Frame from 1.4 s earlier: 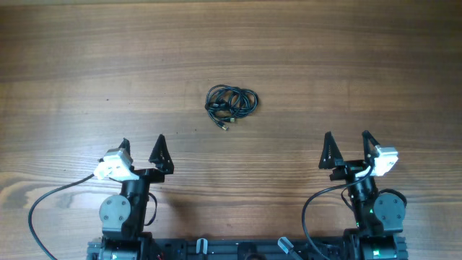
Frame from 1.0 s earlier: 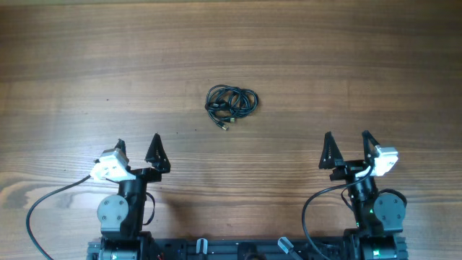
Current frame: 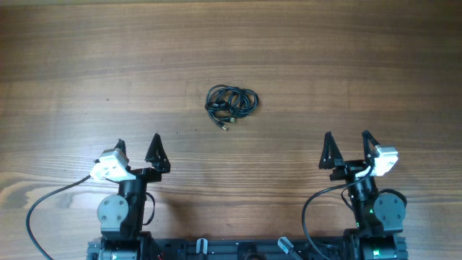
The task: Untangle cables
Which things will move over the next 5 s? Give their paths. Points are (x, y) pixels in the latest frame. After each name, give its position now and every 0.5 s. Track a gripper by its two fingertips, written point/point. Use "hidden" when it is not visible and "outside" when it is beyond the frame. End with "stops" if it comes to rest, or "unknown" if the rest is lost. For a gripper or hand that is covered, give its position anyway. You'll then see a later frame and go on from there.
tangled black cables: (231, 104) (231, 104) (231, 104) (231, 104) (231, 104) (233, 104) (238, 104) (244, 104) (252, 80) (256, 74) (259, 60)
robot's left gripper: (122, 142)/(155, 135) (122, 142)/(155, 135) (136, 139)/(168, 138) (145, 106)/(178, 100) (185, 102)/(216, 101) (200, 105)/(228, 100) (200, 119)/(212, 104) (228, 106)/(229, 105) (238, 70)/(238, 70) (229, 77)/(229, 76) (235, 61)/(236, 60)
robot's right gripper: (327, 134)/(362, 132) (327, 134)/(362, 132) (310, 142)/(342, 132) (305, 113)/(337, 101) (297, 98)/(325, 93) (292, 100)/(318, 98) (291, 102)/(318, 100) (291, 103)/(317, 101) (292, 98)/(318, 94) (289, 96)/(306, 92) (254, 85)/(264, 89)

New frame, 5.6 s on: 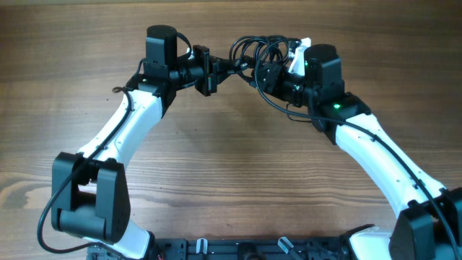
tangled black cables: (261, 56) (259, 62) (260, 63) (260, 61) (255, 80) (253, 84) (265, 84) (263, 82) (282, 69) (273, 92) (276, 98)
robot's left gripper: (239, 66)/(239, 65) (237, 67)/(237, 65) (234, 54)/(234, 53) (231, 48)/(231, 47) (232, 65)/(232, 64) (232, 67)/(232, 66) (243, 70)/(243, 69) (240, 78)/(245, 59) (219, 91)/(232, 68) (219, 65)/(233, 61) (254, 65)/(261, 66)
robot's right gripper: (254, 73)/(260, 76) (263, 86)/(264, 86) (287, 105)/(287, 105) (295, 69)/(298, 71) (278, 65)/(299, 59) (284, 87)/(294, 72) (282, 95)/(293, 86) (287, 85)/(288, 84) (299, 73)/(300, 72) (294, 89)/(294, 89) (293, 92)/(293, 92)

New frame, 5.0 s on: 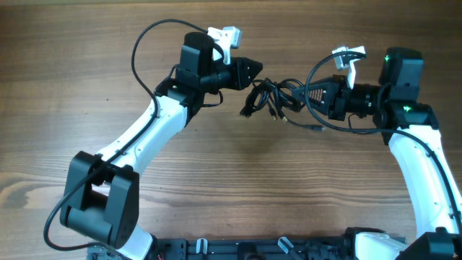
tangled black cables: (276, 98) (276, 98) (276, 98) (279, 87) (283, 102) (285, 102) (289, 100) (288, 98) (268, 91) (264, 96) (246, 96)
robot's left gripper: (254, 65)/(261, 66) (229, 63)/(242, 67) (247, 82)/(260, 87) (259, 61)/(271, 64) (248, 50)/(256, 49) (269, 110)/(282, 110) (276, 98)/(288, 97) (286, 93)/(286, 93) (238, 81)/(238, 81) (233, 89)/(233, 89) (228, 89)/(229, 89)
robot's right gripper: (293, 92)/(293, 92) (293, 92)/(293, 92) (293, 92)/(293, 92) (293, 93)/(293, 92) (294, 97)/(295, 97) (295, 97)/(295, 97) (296, 97)/(296, 97) (295, 99)/(295, 99) (305, 94)/(305, 94) (305, 94)/(305, 94) (297, 96)/(301, 96)

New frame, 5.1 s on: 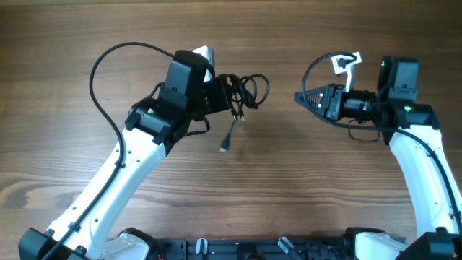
tangled black cables: (242, 95) (246, 95) (250, 95) (253, 101) (250, 99) (250, 100) (264, 110) (284, 122) (289, 124) (289, 125) (286, 146)
robot's left gripper: (229, 89)/(229, 89) (240, 89)/(240, 89) (241, 91)/(241, 91) (244, 93)/(245, 93) (243, 94)/(243, 94) (241, 91)/(241, 91) (234, 96)/(242, 93) (239, 91)/(254, 87) (284, 103)/(302, 109) (287, 105)/(301, 110) (279, 108)/(293, 111)
robot's right gripper: (295, 97)/(299, 96) (269, 104)/(272, 97) (275, 92)/(278, 86) (259, 98)/(263, 89) (244, 107)/(247, 100) (245, 104)/(245, 103) (285, 102)/(285, 101) (292, 112)/(292, 112) (292, 112)/(293, 112) (293, 115)/(293, 115) (285, 122)/(285, 122)

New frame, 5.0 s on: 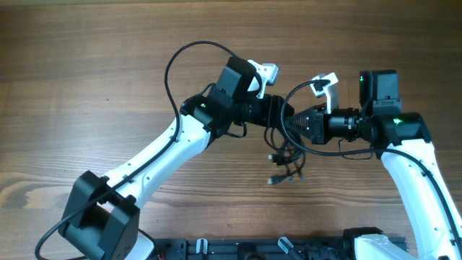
tangled black cables: (286, 148) (289, 146) (278, 140) (274, 140) (283, 145) (290, 146) (281, 138) (272, 131) (266, 127) (267, 124) (275, 120)
robot's left gripper: (279, 109)/(292, 112) (268, 107)/(278, 108) (250, 129)/(266, 129) (234, 120)/(250, 119) (241, 139)/(251, 138) (265, 143)/(265, 143) (264, 120)/(265, 120) (265, 115)/(265, 115) (255, 108)/(255, 108) (255, 109)/(255, 109) (247, 114)/(247, 114)
robot's right gripper: (285, 122)/(285, 122) (288, 116)/(291, 115) (303, 107)/(315, 109) (303, 107)/(316, 109) (300, 108)/(312, 110) (291, 112)/(303, 112) (289, 121)/(295, 120) (266, 127)/(273, 117) (259, 125)/(264, 118) (258, 124)/(260, 122) (284, 100)/(284, 100)

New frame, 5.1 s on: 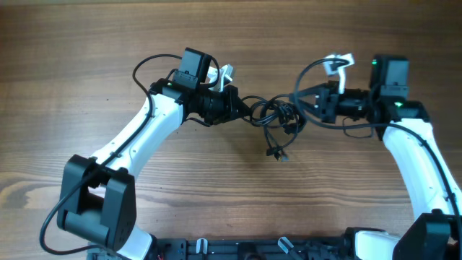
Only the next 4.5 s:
tangled black cables: (276, 119) (258, 130) (264, 123) (262, 124) (267, 122) (274, 120) (281, 116) (277, 124) (264, 143) (260, 145)
robot's left gripper: (248, 113)/(248, 112) (230, 121)/(231, 121) (246, 107)/(247, 107) (253, 106)/(253, 106) (254, 107)/(254, 107) (239, 119)/(239, 119) (239, 122)/(240, 122) (231, 137)/(231, 137) (226, 132)/(234, 130) (218, 104)/(234, 100)
robot's right gripper: (293, 95)/(293, 95) (344, 73)/(344, 73) (280, 97)/(286, 98) (262, 115)/(268, 109) (255, 121)/(256, 120) (281, 101)/(281, 101) (295, 91)/(295, 91) (332, 54)/(332, 54) (322, 73)/(322, 74) (282, 130)/(291, 130)

